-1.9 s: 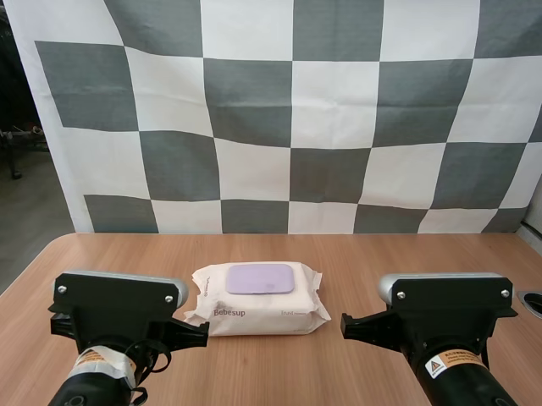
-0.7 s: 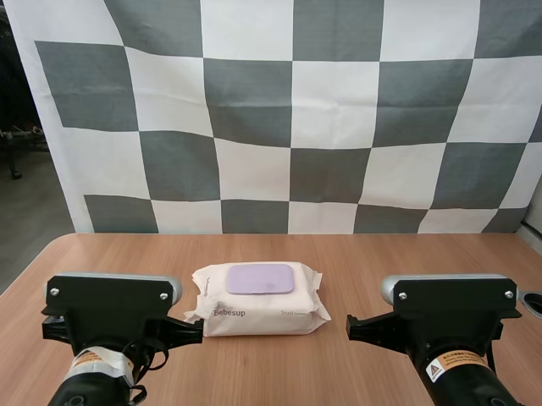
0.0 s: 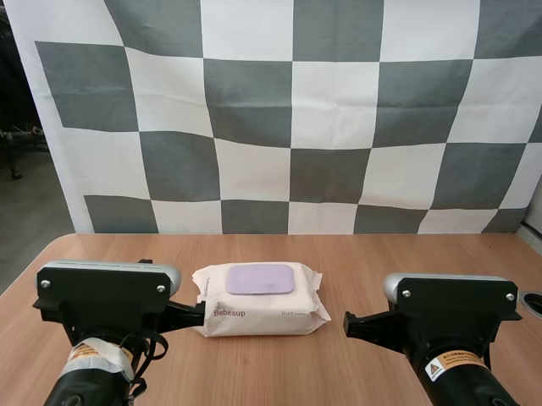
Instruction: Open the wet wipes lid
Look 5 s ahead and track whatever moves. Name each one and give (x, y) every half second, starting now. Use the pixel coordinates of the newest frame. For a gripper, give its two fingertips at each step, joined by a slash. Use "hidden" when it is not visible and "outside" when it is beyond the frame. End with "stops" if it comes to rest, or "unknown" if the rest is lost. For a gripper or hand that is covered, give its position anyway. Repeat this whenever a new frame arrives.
robot's left gripper: (147, 266)/(147, 266) (137, 202)/(137, 202) outside outside (121, 4)/(121, 4) (130, 203)/(130, 203) (156, 269)/(156, 269) (185, 293)/(188, 295) (191, 297)/(207, 309) (196, 294)/(211, 307) (197, 307)/(213, 316)
robot's right gripper: (397, 288)/(397, 288) (414, 236)/(414, 236) (528, 53)/(528, 53) outside (440, 34)/(440, 34) (413, 196)/(413, 196) (407, 216)/(407, 216) (408, 213)/(408, 213) stops

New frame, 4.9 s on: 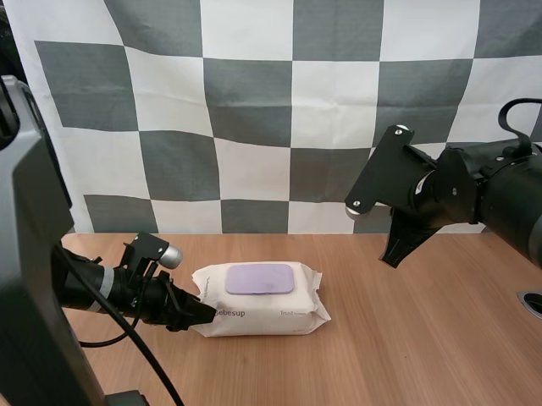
robot's left gripper: (197, 305)/(212, 316) (200, 306)/(215, 313) (206, 312)/(217, 316) (212, 321)/(213, 321) stops
robot's right gripper: (406, 212)/(406, 212) (404, 211)/(404, 211) (403, 212)/(403, 212) (365, 249)/(365, 249) (286, 267)/(286, 267) (277, 282)/(277, 281) (267, 301)/(268, 283) (265, 299)/(267, 282) (243, 293)/(242, 273) (272, 302)/(270, 283) (262, 295)/(261, 276)

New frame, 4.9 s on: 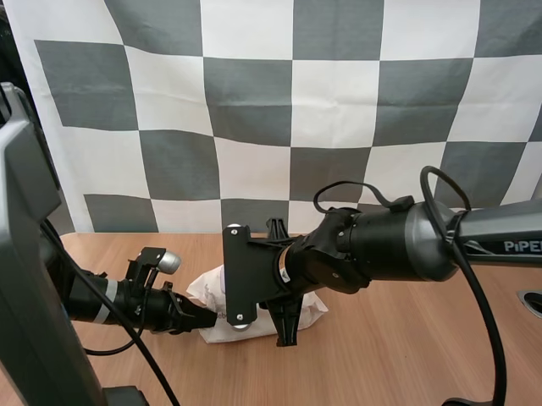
robot's right gripper: (262, 295)/(261, 276) (256, 296)/(256, 277) (254, 302)/(253, 284) (255, 300)/(254, 282) (256, 295)/(255, 278) (257, 300)/(256, 284) (254, 291)/(253, 287) (257, 292)/(257, 290) (257, 286)/(257, 284) (256, 277)/(256, 276) (249, 256)/(249, 256)

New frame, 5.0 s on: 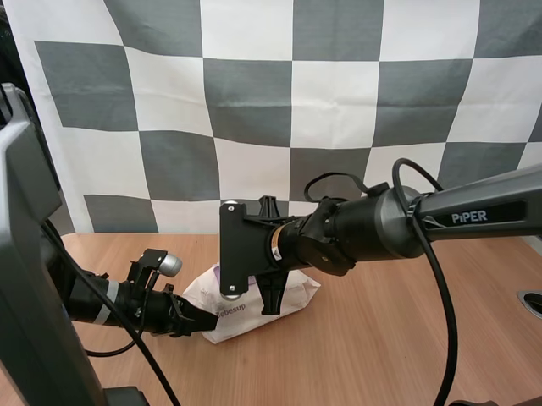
robot's left gripper: (212, 326)/(213, 327) (212, 333)/(212, 333) (211, 339)/(212, 339) (205, 320)/(210, 324) (190, 285)/(207, 296) (148, 163)/(188, 177) (144, 98)/(205, 95) (110, 204)/(164, 199) (135, 253)/(183, 260) (87, 255)/(141, 254) (154, 249)/(202, 262)
robot's right gripper: (249, 256)/(249, 256) (245, 243)/(245, 243) (246, 235)/(246, 235) (256, 235)/(256, 235) (260, 218)/(271, 198) (306, 173)/(325, 152) (439, 81)/(463, 70) (432, 178)/(433, 178) (411, 251)/(411, 251) (418, 260)/(418, 260) (426, 246)/(427, 246)

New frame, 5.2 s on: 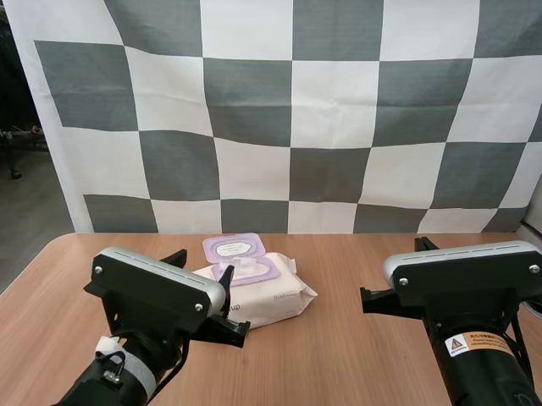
robot's left gripper: (183, 255)/(228, 272) (146, 245)/(199, 241) (173, 251)/(223, 253) (165, 259)/(217, 266) (187, 288)/(189, 288) (162, 290)/(162, 290) (155, 289)/(155, 289) stops
robot's right gripper: (427, 246)/(427, 246) (427, 246)/(427, 246) (427, 246)/(427, 246) (427, 246)/(427, 246) (427, 246)/(427, 246) (427, 246)/(427, 246) (422, 253)/(422, 253) (405, 287)/(405, 287) (396, 286)/(396, 286) (383, 291)/(383, 291) (392, 287)/(392, 287)

